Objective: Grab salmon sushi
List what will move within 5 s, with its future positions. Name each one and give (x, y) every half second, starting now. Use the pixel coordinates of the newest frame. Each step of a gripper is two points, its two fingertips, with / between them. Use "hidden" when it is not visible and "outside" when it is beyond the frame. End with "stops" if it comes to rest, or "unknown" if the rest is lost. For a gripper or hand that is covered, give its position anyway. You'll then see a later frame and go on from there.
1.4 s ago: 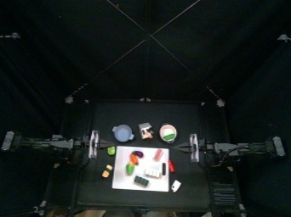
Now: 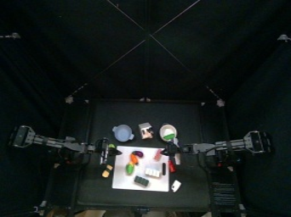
robot's right gripper: (161, 154)/(161, 153) (160, 160)/(159, 151) (158, 159)/(157, 150) (158, 159)/(156, 150) (156, 160)/(154, 151) (157, 161)/(155, 152) (156, 161)/(154, 152) (158, 161)/(155, 151) (157, 160)/(155, 152) stops

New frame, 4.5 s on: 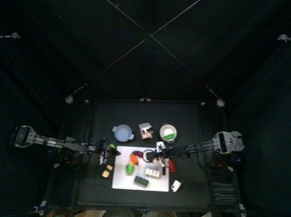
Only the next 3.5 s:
salmon sushi: hidden hidden (151, 153) (147, 150) (147, 150) stops
robot's left gripper: (120, 152)/(120, 157) (120, 152)/(120, 157) (122, 150)/(121, 155) (126, 145)/(125, 156) (135, 146)/(134, 158) (139, 144)/(139, 155) (142, 145)/(141, 156) (141, 145)/(141, 156)
robot's right gripper: (156, 159)/(154, 153) (155, 160)/(154, 154) (154, 158)/(153, 151) (149, 154)/(149, 147) (148, 153)/(148, 146) stops

